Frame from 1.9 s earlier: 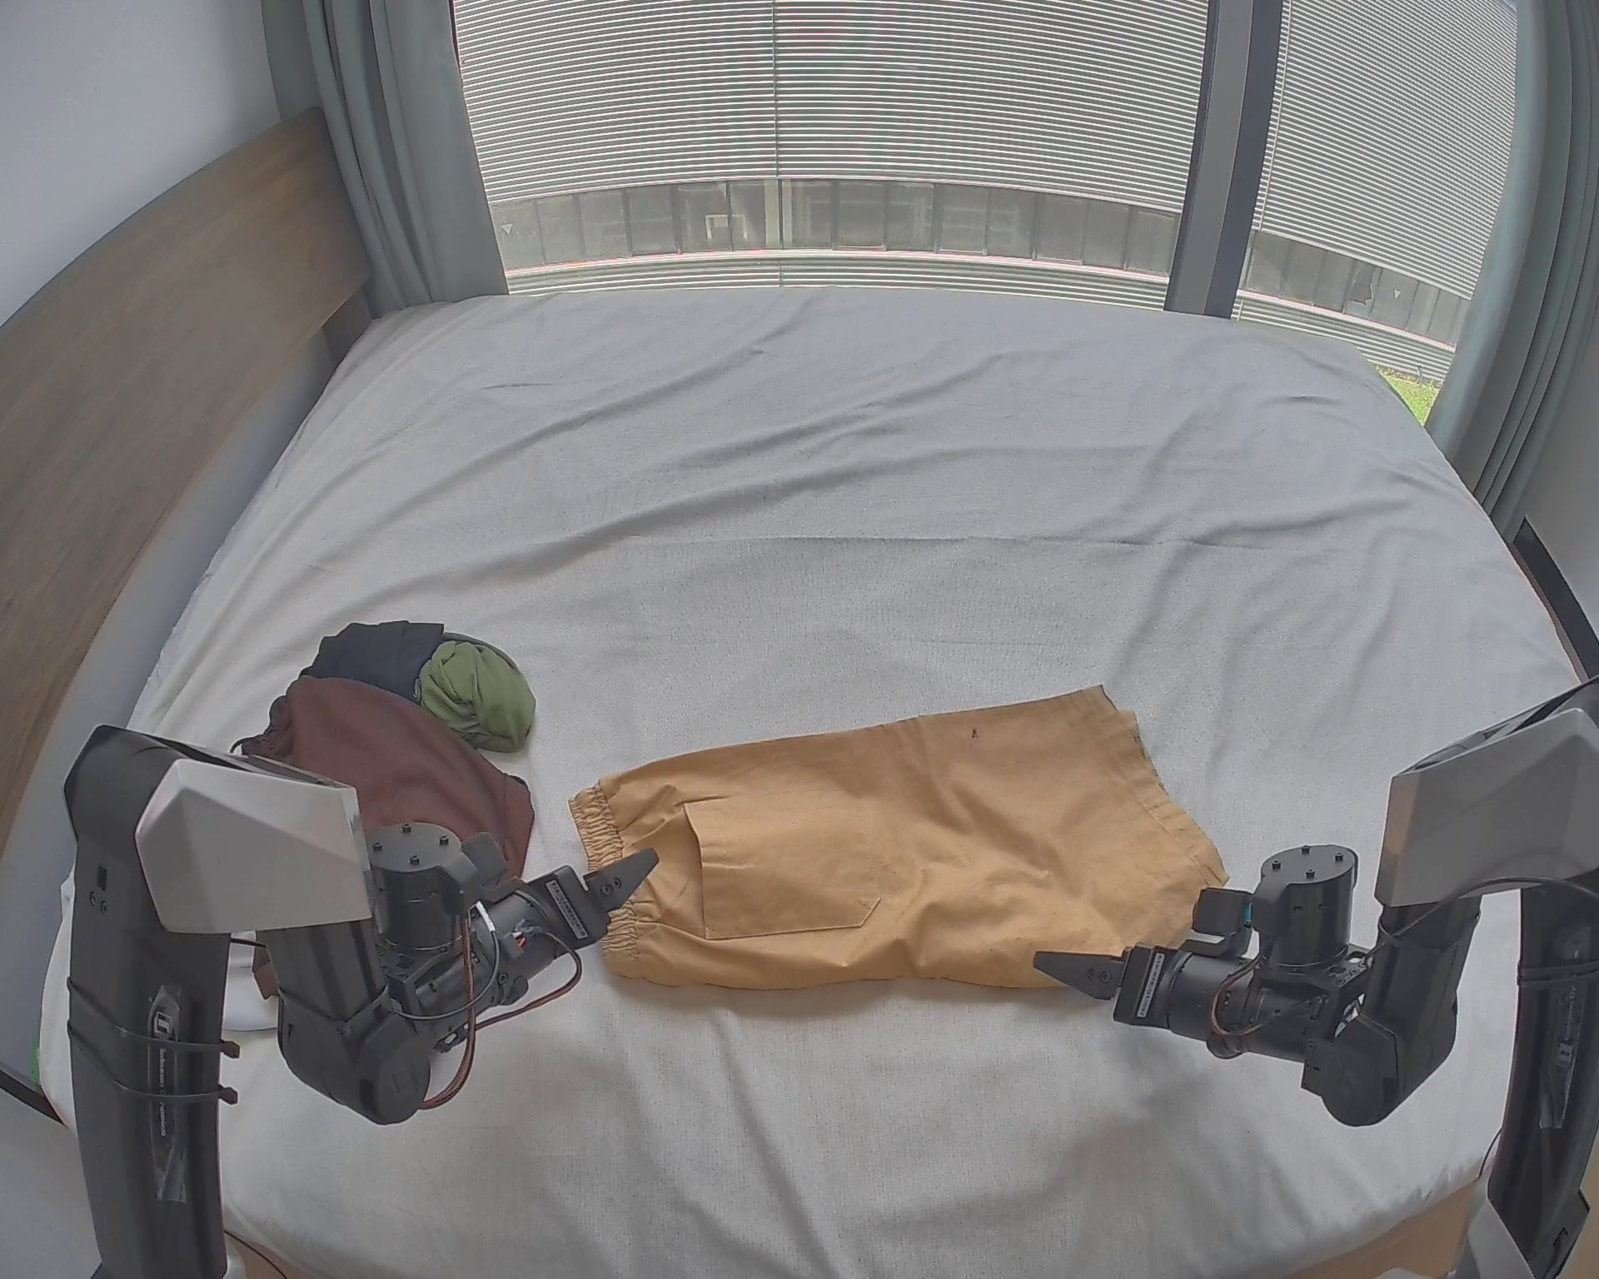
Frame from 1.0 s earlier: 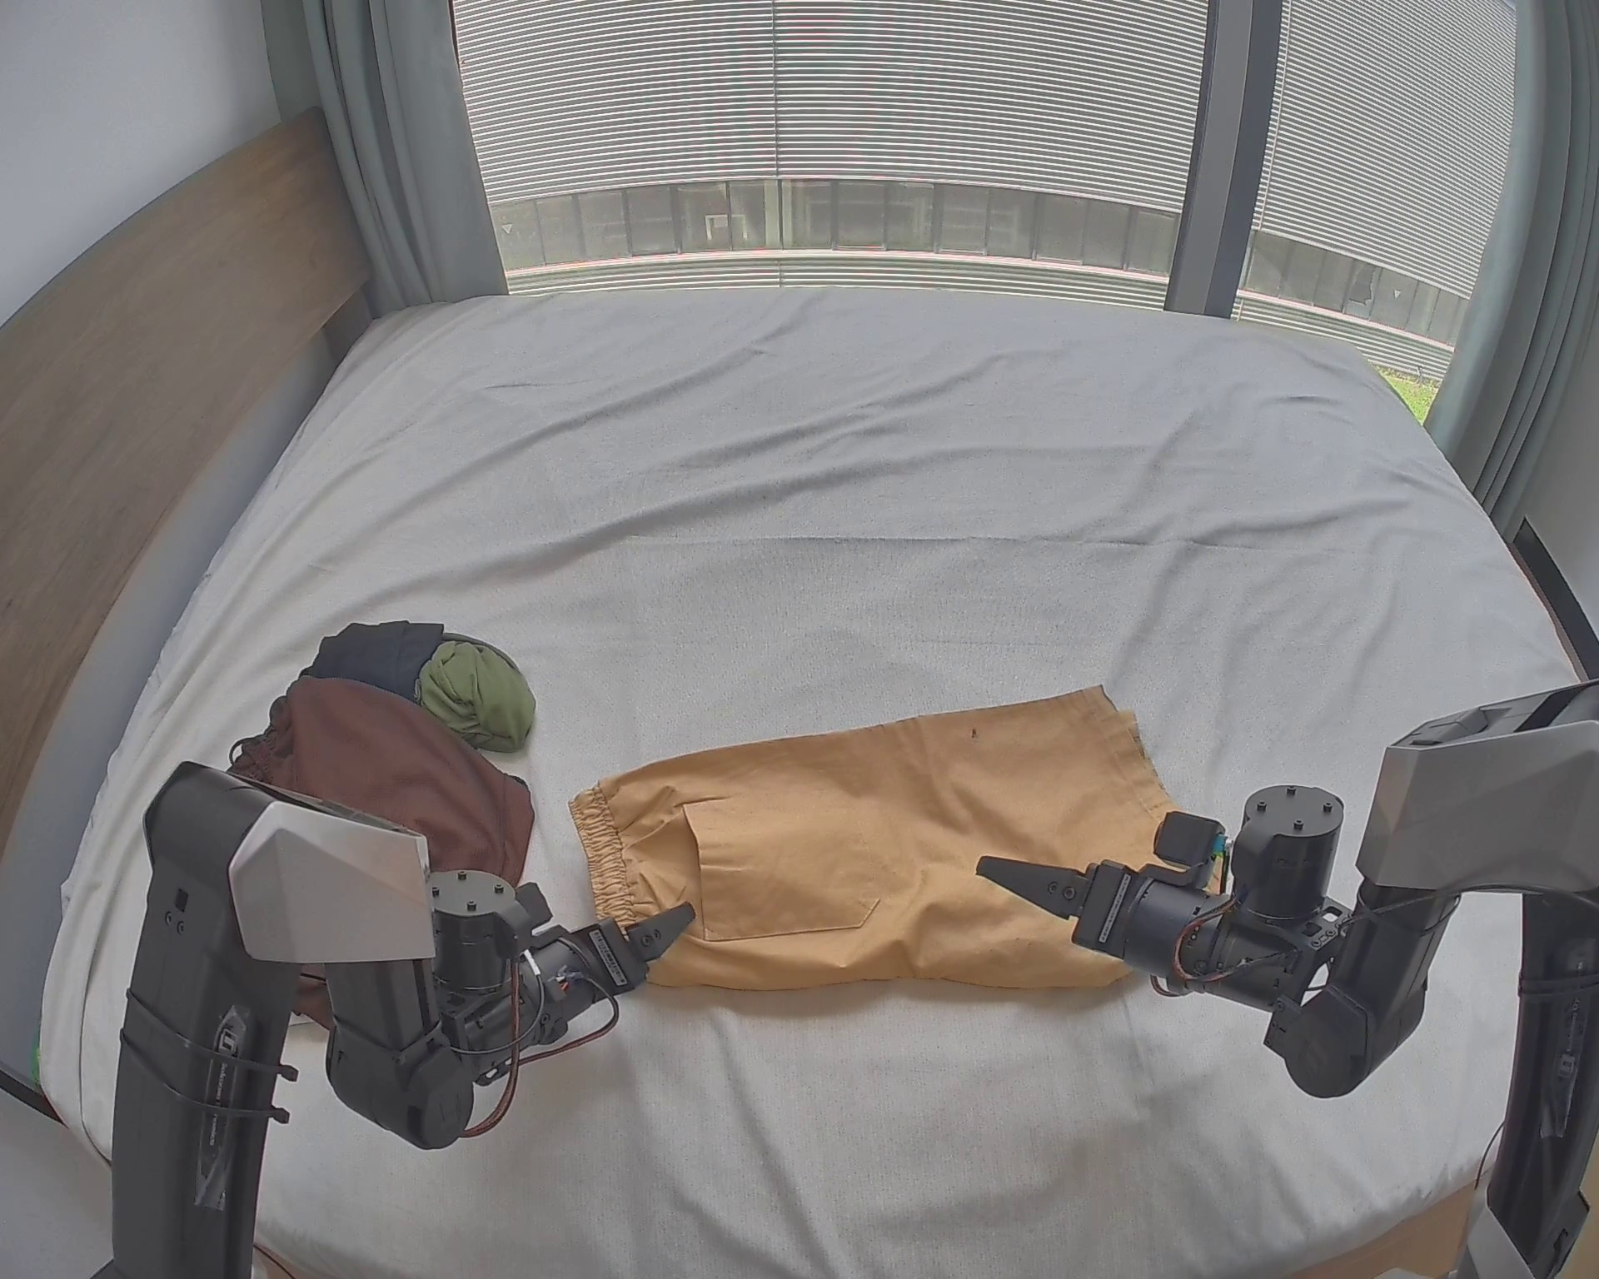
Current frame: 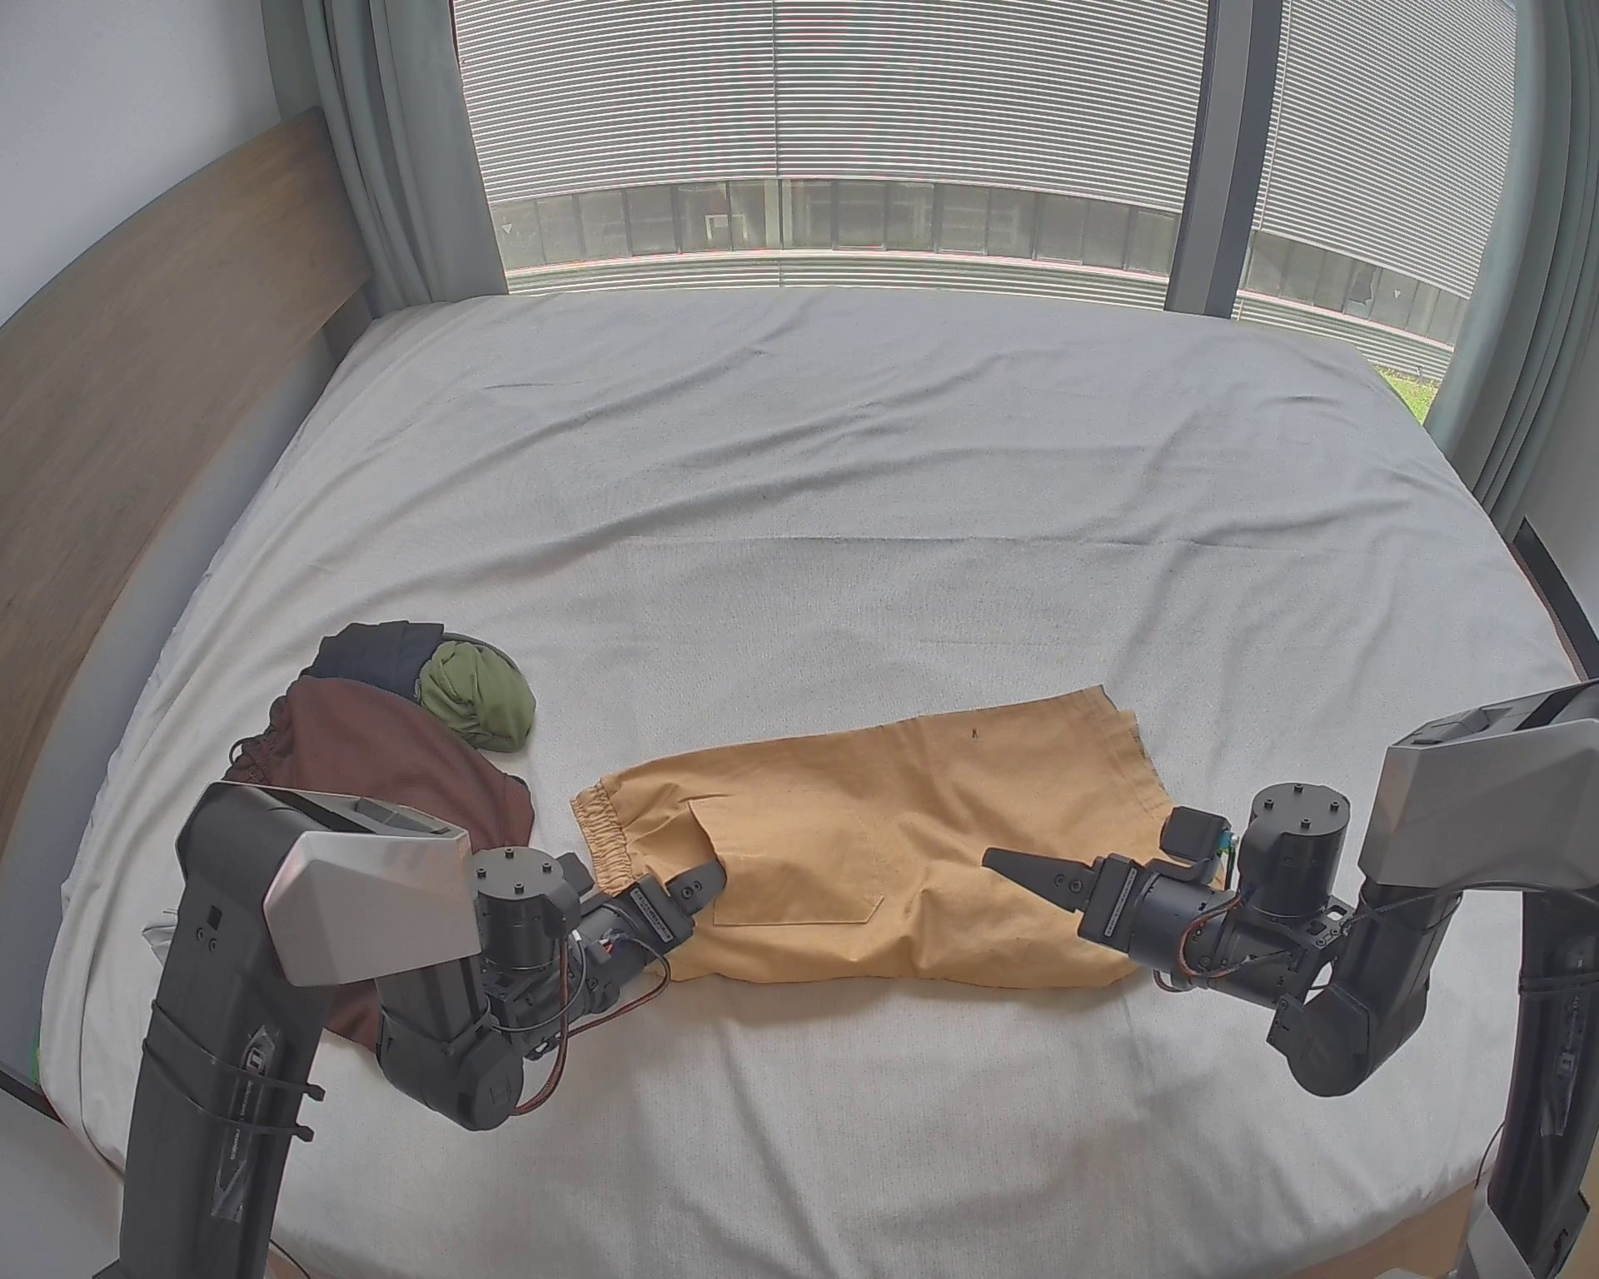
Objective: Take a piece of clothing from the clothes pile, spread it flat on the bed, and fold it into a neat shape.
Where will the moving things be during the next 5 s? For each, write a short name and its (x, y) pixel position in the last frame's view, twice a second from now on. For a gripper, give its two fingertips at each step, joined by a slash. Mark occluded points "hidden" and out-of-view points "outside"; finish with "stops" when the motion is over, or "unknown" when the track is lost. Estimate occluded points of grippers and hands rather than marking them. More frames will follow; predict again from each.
tan shorts: (907, 847) (868, 860) (828, 874) (800, 885) (814, 888) (829, 891) (848, 889) (870, 885) (889, 879) (908, 873) (925, 871)
robot's left gripper: (666, 902)/(732, 859) (668, 901)/(678, 893) (597, 918)/(609, 912) (543, 911)/(554, 905) (540, 902)/(552, 896) (614, 879)/(627, 875) (670, 869)/(684, 865) (729, 837)/(744, 832) (785, 829)/(799, 824) (840, 824)/(855, 819) (912, 827)/(928, 822)
robot's right gripper: (992, 850)/(1052, 878) (993, 851)/(1053, 878) (993, 853)/(1053, 881) (989, 857)/(1049, 884) (988, 858)/(1049, 885) (996, 852)/(1056, 880) (999, 849)/(1058, 878) (1043, 797)/(1097, 833) (1065, 765)/(1117, 803) (1092, 735)/(1141, 777) (1119, 709)/(1165, 756)

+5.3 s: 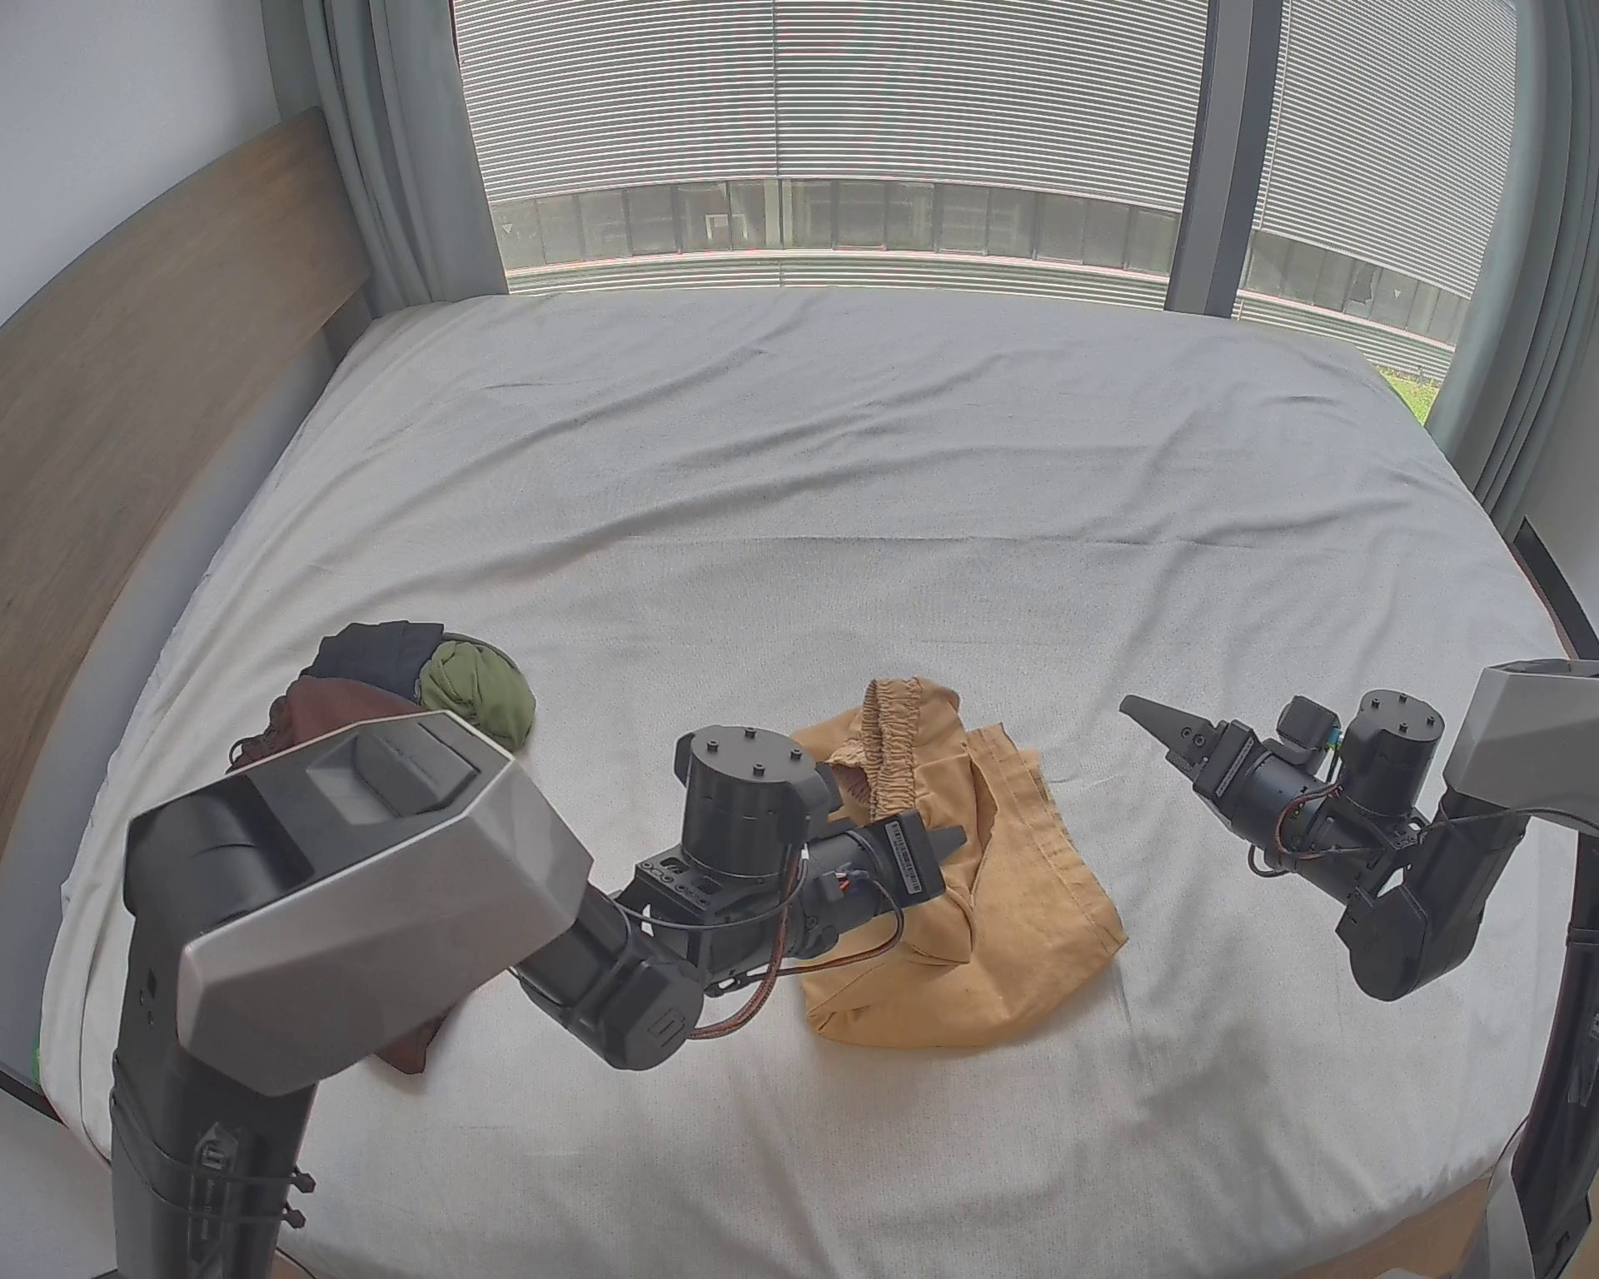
robot's left gripper: (941, 834)/(957, 829) (959, 854)/(975, 849) (911, 857)/(1012, 824) (852, 851)/(956, 815) (727, 836)/(827, 799) (568, 837)/(659, 825) (564, 838)/(653, 827) (582, 865)/(672, 856) (590, 890)/(681, 884) stops
robot's right gripper: (1130, 699)/(1174, 747) (1133, 696)/(1177, 744) (1133, 697)/(1177, 746) (1113, 729)/(1159, 774) (1062, 767)/(1113, 804) (1011, 758)/(1064, 789) (1031, 777)/(1042, 783) (1088, 755)/(1092, 757) (1090, 769)/(1095, 772) (1092, 791)/(1148, 825) (1081, 862)/(1143, 894)

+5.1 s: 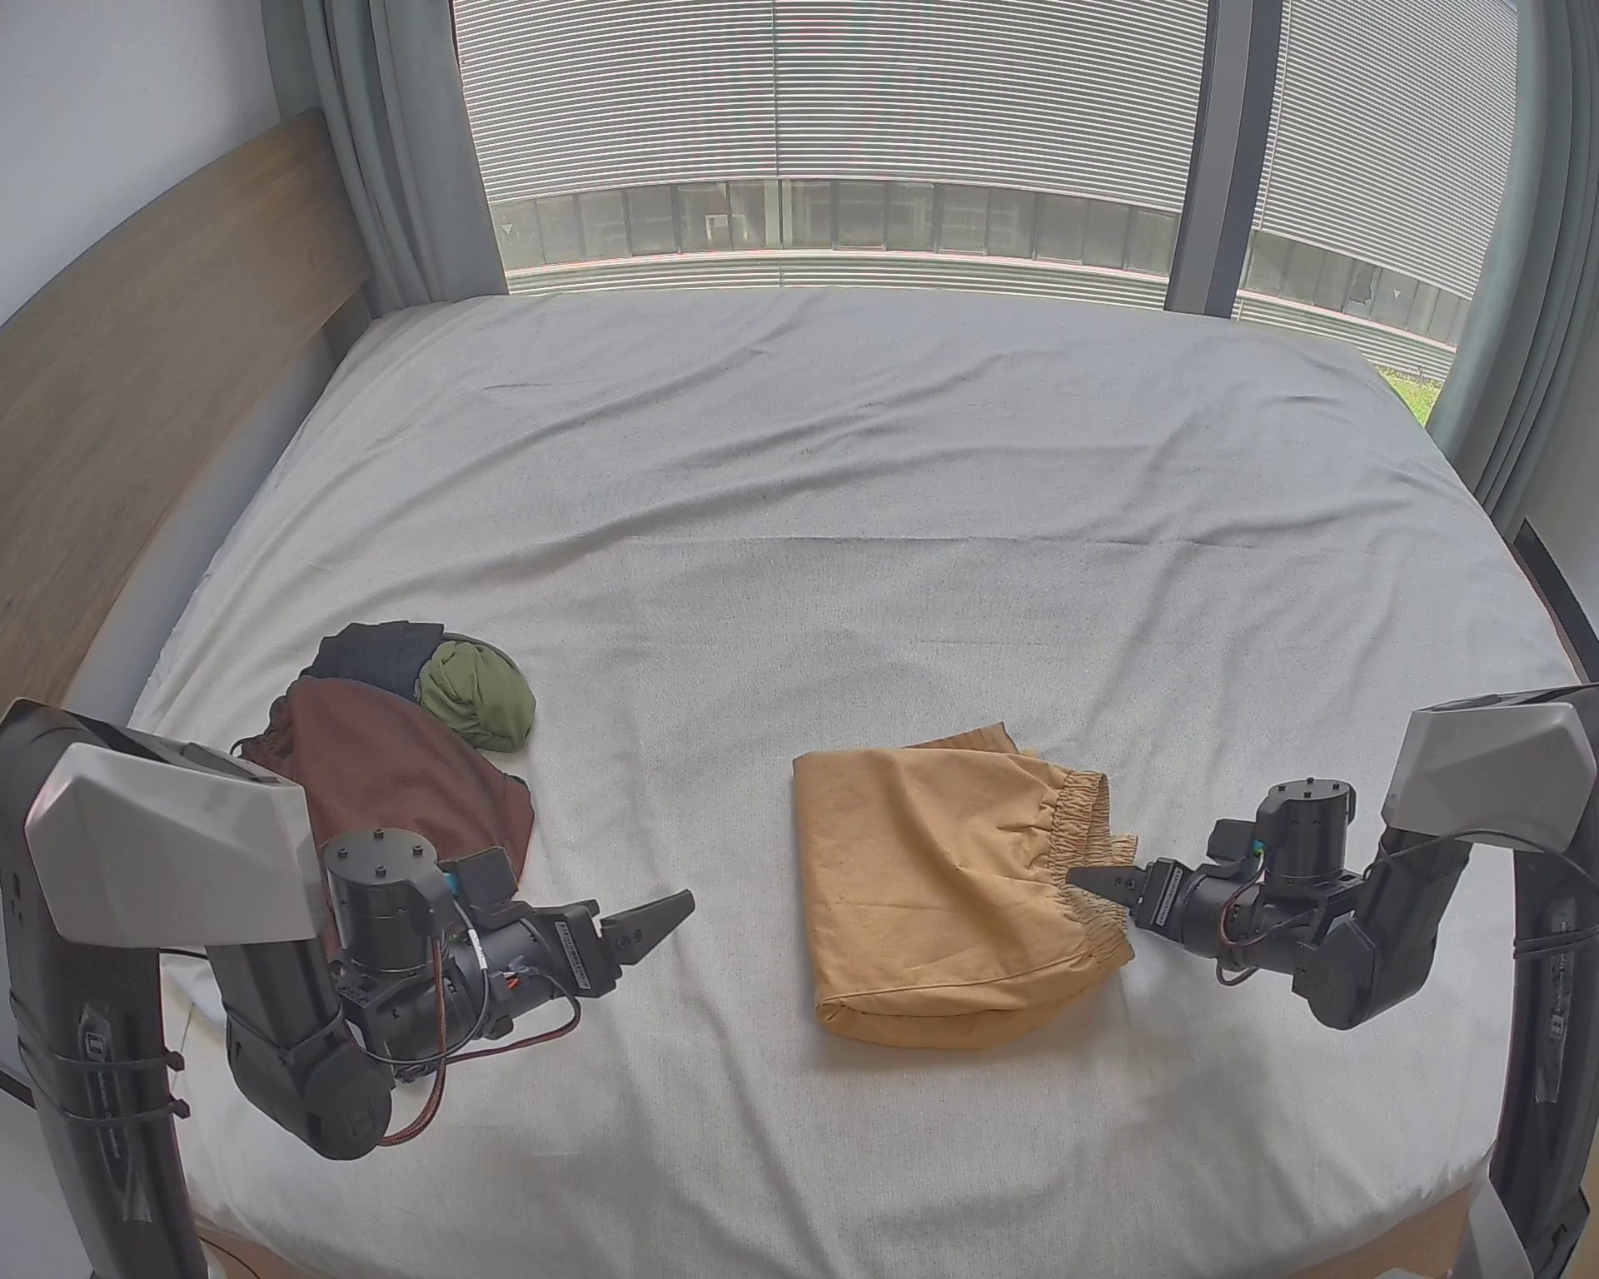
tan shorts: (954, 889) (950, 891) (947, 892) (946, 892) (941, 893) (947, 881) (958, 852) (953, 772) (928, 684) (899, 610) (853, 616)
robot's right gripper: (1073, 869)/(1137, 900) (1021, 893)/(1082, 930) (999, 892)/(1059, 926) (1008, 909)/(1045, 930) (1010, 906)/(1022, 914) (1013, 896)/(1021, 903) (1019, 821)/(1025, 829) (1008, 722)/(1011, 730) (981, 616)/(984, 628) (943, 534)/(947, 548) (897, 493)/(903, 508)

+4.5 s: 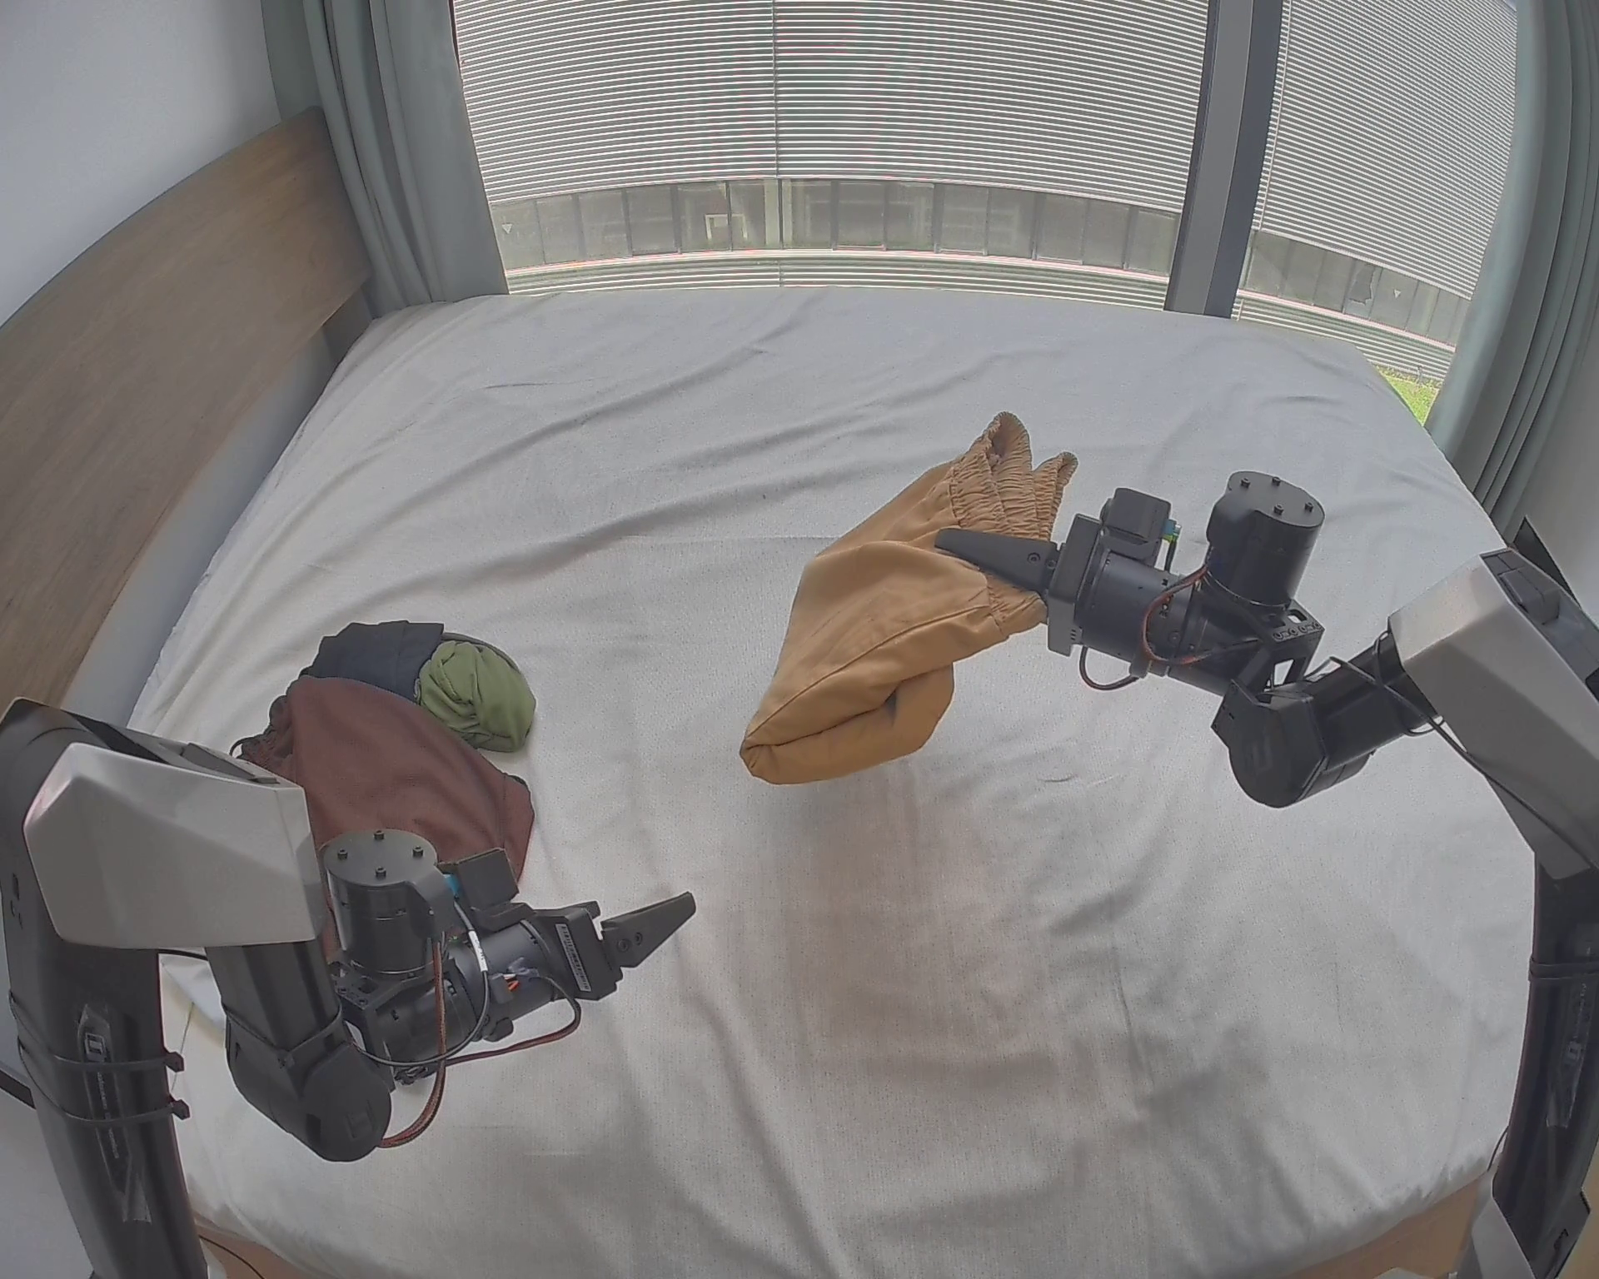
tan shorts: (899, 610) (853, 616) (826, 643) (842, 704) (855, 720) (865, 732) stops
robot's left gripper: (596, 904)/(688, 900) (596, 905)/(688, 901) (587, 899)/(678, 894) (584, 898)/(675, 893) (585, 898)/(676, 893) (586, 897)/(676, 892) (586, 892)/(676, 887) (583, 887)/(674, 881) (581, 874)/(671, 867) (556, 770)/(649, 764) (480, 794)/(567, 843)
robot's right gripper: (943, 534)/(947, 548) (897, 493)/(903, 508) (845, 621)/(855, 632) (902, 664)/(911, 674) (908, 688)/(922, 699) (964, 638)/(1008, 676) (937, 551)/(983, 593) (890, 661)/(940, 693) (917, 701)/(969, 731) (1022, 572)/(1075, 610) (1299, 681)/(1329, 669)

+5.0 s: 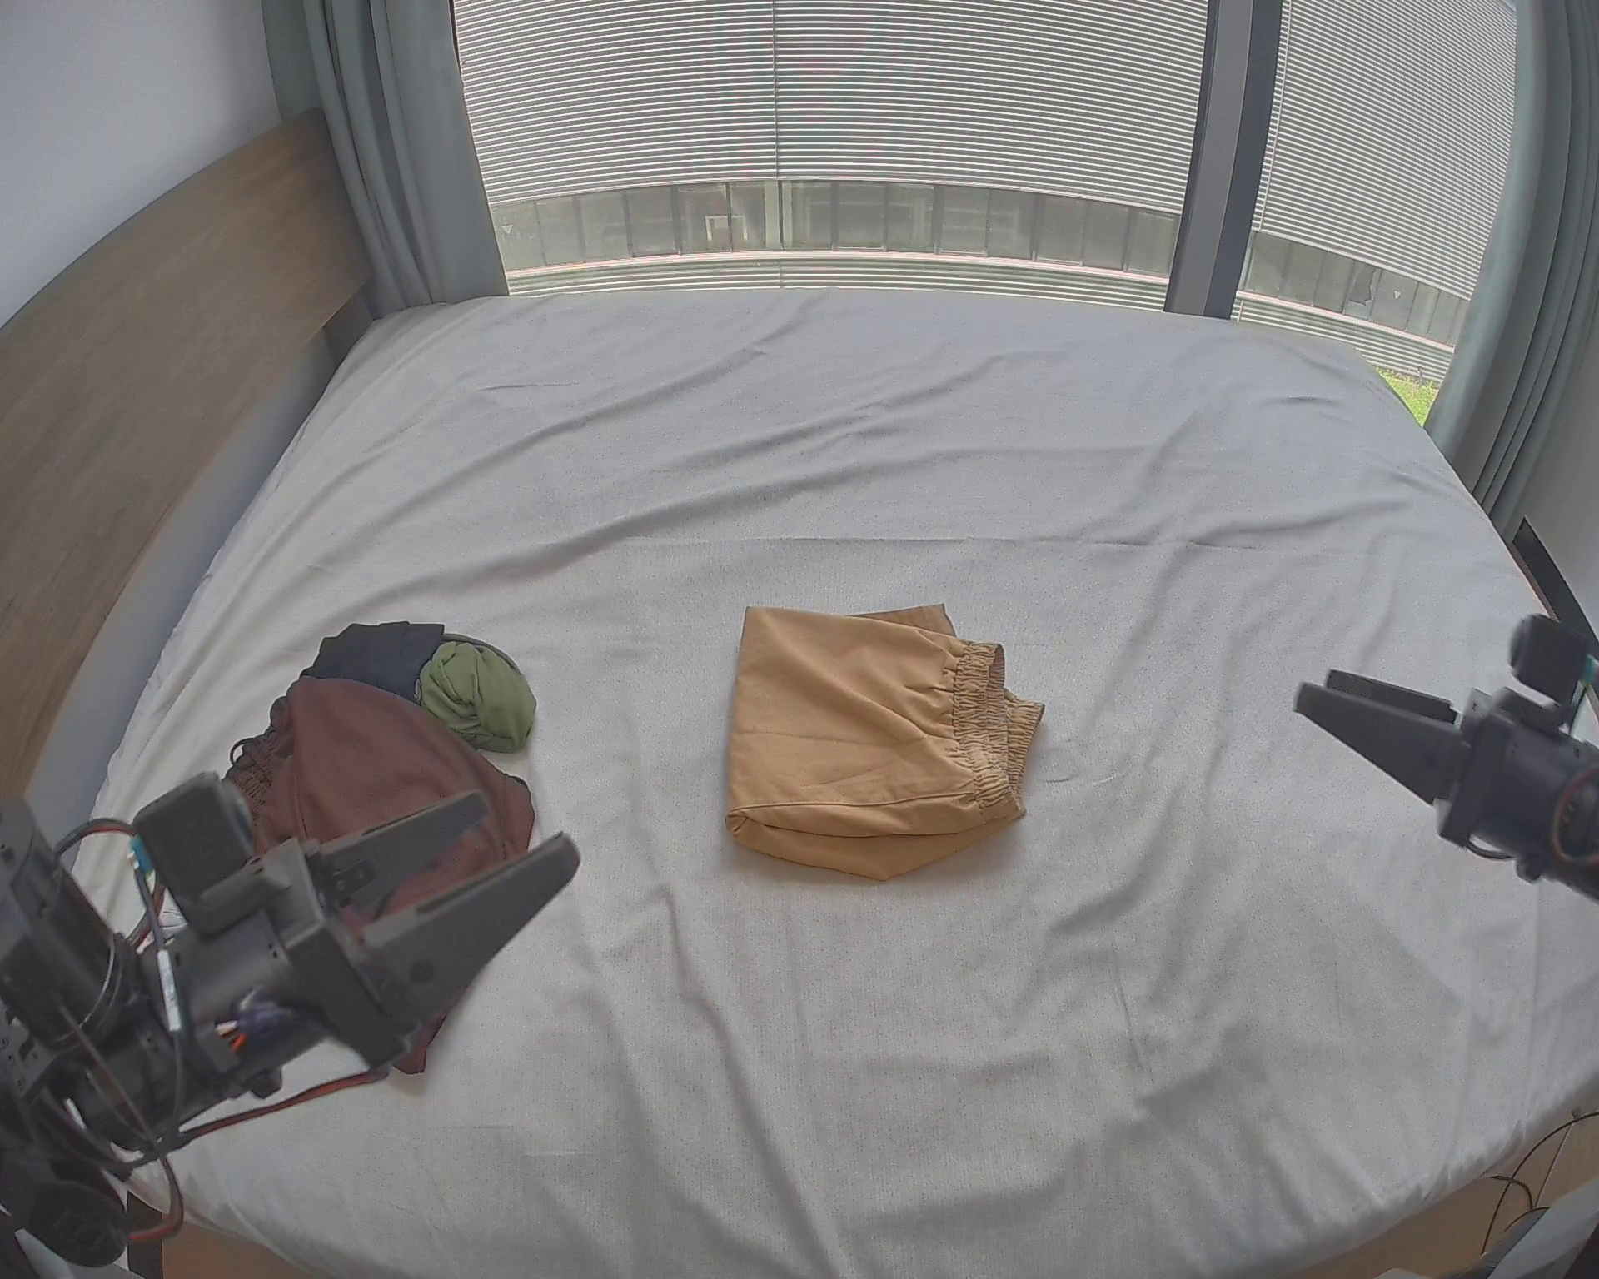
robot's left gripper: (480, 794)/(567, 843) (326, 968)/(401, 1089) (230, 1010)/(291, 1150) (175, 1075)/(242, 1220) (126, 1076)/(230, 1193) (55, 1062)/(162, 1115) (69, 1070)/(179, 1130) stops
robot's right gripper: (1299, 681)/(1329, 669) (1478, 869)/(1484, 784) (1526, 1052)/(1536, 921) (1510, 1155)/(1538, 1012) (1548, 1024)/outside (1508, 1071)/(1595, 992) (1526, 1050)/outside (1529, 1045)/(1590, 1016) (1519, 1055)/outside (1531, 1044)/outside (1554, 1021)/outside

